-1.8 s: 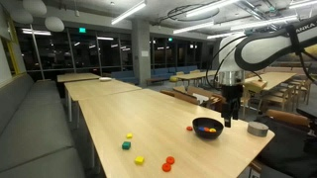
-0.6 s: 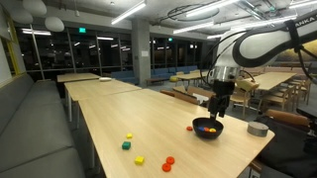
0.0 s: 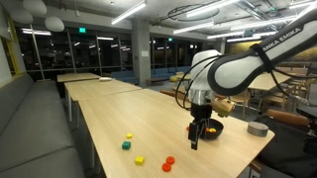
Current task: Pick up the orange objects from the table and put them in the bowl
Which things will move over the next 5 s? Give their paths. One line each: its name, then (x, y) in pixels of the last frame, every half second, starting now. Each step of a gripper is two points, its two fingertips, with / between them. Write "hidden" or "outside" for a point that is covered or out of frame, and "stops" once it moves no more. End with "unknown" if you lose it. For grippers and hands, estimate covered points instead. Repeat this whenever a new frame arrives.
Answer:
orange ring: hidden hidden hidden hidden hidden hidden hidden hidden (190, 166) (194, 141) (205, 118)
gripper: (202, 138)/(195, 148) (194, 156)/(188, 171) (190, 161)/(181, 176) (191, 171)/outside (191, 173)/outside (192, 174)/outside outside outside (189, 176)/outside (193, 136)/(187, 139) (207, 113)/(201, 114)

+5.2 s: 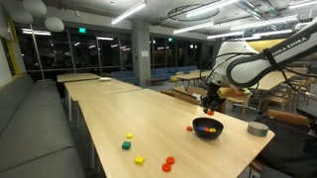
gripper: (212, 111)/(206, 112) (215, 115)/(209, 115) (214, 116)/(204, 117) (207, 117)/(194, 119) (193, 130)/(180, 136) (188, 154)/(180, 169) (188, 153)/(189, 171) (184, 140)/(194, 152) (176, 140)/(189, 151) (170, 148)/(183, 159) (166, 152)/(181, 163)

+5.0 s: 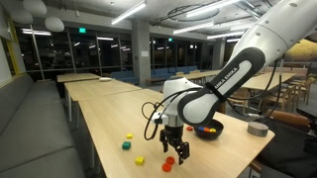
orange ring: (170, 160) (170, 160) (170, 160) (170, 160) (170, 160) (169, 160) (170, 155) (175, 137) (186, 121) (200, 115) (207, 116)
gripper: (166, 152)/(181, 163) (167, 154)/(181, 165) (167, 157)/(181, 168) (166, 156)/(181, 167) (165, 155)/(180, 166) (167, 157)/(177, 165) (167, 156)/(173, 161) (171, 138)/(176, 143) (186, 118)/(191, 122) (202, 113)/(205, 117) (207, 115)/(210, 118)

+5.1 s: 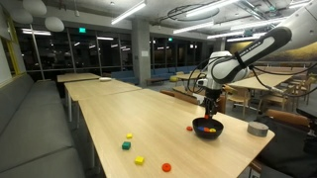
orange ring: (208, 117) (203, 127) (203, 127) (203, 127) (203, 127) (203, 127) (203, 127) (203, 127) hidden hidden hidden
gripper: (207, 116)/(210, 119) (205, 116)/(210, 122) (197, 116)/(204, 124) (186, 129)/(195, 139) (179, 146)/(191, 158) (172, 151)/(183, 164) (168, 153)/(178, 166) (164, 156)/(174, 170) (162, 156)/(170, 171) (165, 157)/(174, 172) (164, 159)/(173, 175)

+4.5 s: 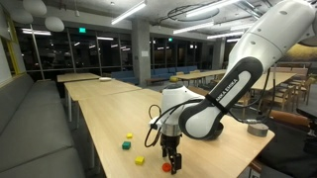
orange ring: (166, 167) (166, 167) (166, 167) (166, 167) (166, 163) (172, 145) (189, 118) (203, 110) (208, 114) (208, 120) (208, 127)
gripper: (165, 157)/(174, 173) (164, 159)/(173, 175) (164, 157)/(172, 174) (164, 159)/(171, 173) (165, 163)/(169, 170) (170, 143)/(173, 150) (191, 114)/(192, 118) (206, 108)/(206, 112) (209, 113)/(209, 116) (207, 119)/(207, 122) (206, 119)/(204, 125)

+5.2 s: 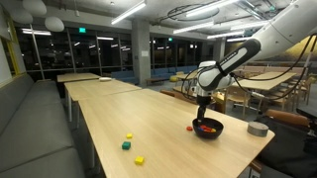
orange ring: (203, 127) (203, 127) (203, 127) (204, 127) (208, 126) (211, 125) stops
orange ring: (208, 129) (208, 129) (208, 129) (209, 129) (212, 128) (215, 127) stops
black bowl: (208, 128) (208, 128) (208, 128) (209, 128) (213, 127) stops
gripper: (202, 119)/(200, 125) (194, 121)/(191, 128) (192, 126)/(190, 133) (195, 129)/(192, 135) (199, 129)/(195, 135) (200, 127)/(195, 132) (196, 122)/(191, 128) (194, 122)/(189, 129) stops

